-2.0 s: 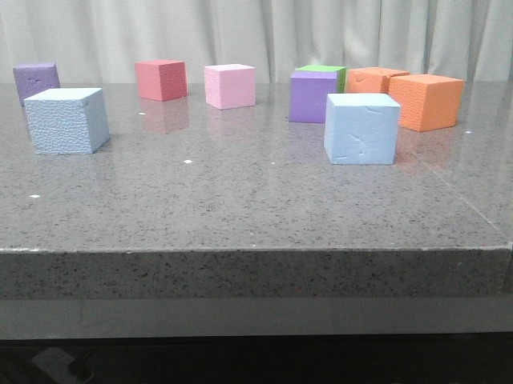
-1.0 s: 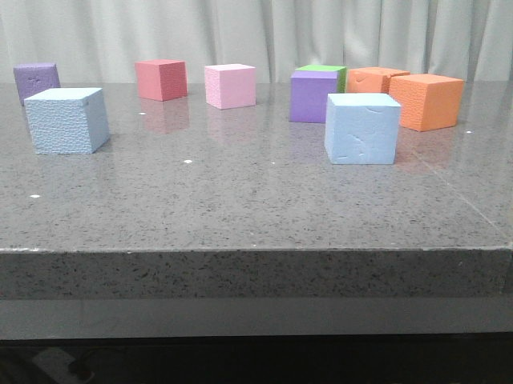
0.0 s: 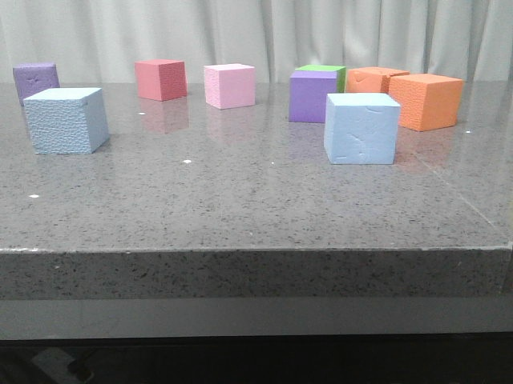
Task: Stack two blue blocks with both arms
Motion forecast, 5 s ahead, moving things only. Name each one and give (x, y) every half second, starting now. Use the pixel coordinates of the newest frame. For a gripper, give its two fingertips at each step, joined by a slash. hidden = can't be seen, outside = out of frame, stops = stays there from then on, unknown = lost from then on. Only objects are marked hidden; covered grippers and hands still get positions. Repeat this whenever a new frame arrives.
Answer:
smooth light blue block: (362, 128) (362, 128) (362, 128) (362, 128) (362, 128) (362, 128) (362, 128) (332, 127) (284, 126) (235, 125) (235, 125)
robot's right gripper: outside outside outside outside outside (357, 36)/(422, 40) (324, 87)/(383, 90) (319, 113)/(368, 115) (237, 87)/(285, 88) (206, 111)/(260, 112) (197, 1)/(257, 6)

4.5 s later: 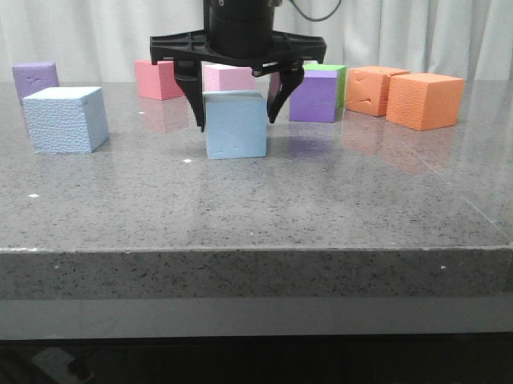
textured light blue block: (67, 120) (67, 120) (67, 120) (67, 120) (67, 120) (67, 120) (67, 120) (67, 120) (67, 120) (81, 79) (213, 32)
robot's left gripper: outside outside outside outside outside outside outside (23, 57)/(78, 59) (37, 122)/(91, 122) (65, 81)/(102, 84) (209, 18)/(220, 33)
robot's right gripper: (206, 111)/(260, 112) (198, 0)/(258, 5) outside outside outside stops

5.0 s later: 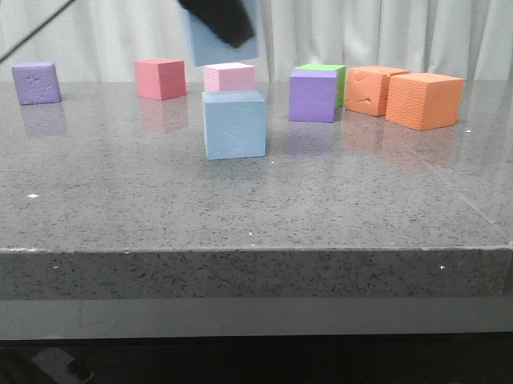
textured light blue block: (220, 30) (224, 41) (229, 53) (236, 57) (237, 66) stops
robot's left gripper: (215, 17)/(225, 33) (232, 46)/(238, 65) (228, 45)/(232, 65) (231, 45)/(236, 67) (232, 46)/(239, 73) outside outside outside outside outside outside

